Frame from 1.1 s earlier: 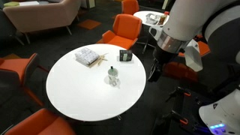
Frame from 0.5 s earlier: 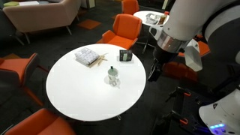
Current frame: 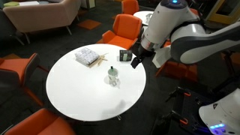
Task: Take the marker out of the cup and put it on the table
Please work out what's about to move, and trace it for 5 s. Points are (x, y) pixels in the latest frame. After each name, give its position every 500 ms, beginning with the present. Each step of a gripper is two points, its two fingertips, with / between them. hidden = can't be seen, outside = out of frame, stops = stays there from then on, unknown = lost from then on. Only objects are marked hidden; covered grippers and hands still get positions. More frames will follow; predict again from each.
green marker: (113, 73) (113, 73) (113, 73) hidden hidden hidden hidden hidden (124, 67) (132, 68) (131, 71)
gripper: (143, 59)/(134, 67) (128, 61)/(121, 65) (117, 68)/(111, 71) (114, 70)/(109, 72) (114, 70)/(109, 72) (114, 72)/(110, 73) (112, 72)/(112, 72) (110, 69)/(110, 69) (127, 64)/(127, 64) (132, 66)/(132, 66) (128, 60)/(123, 62)

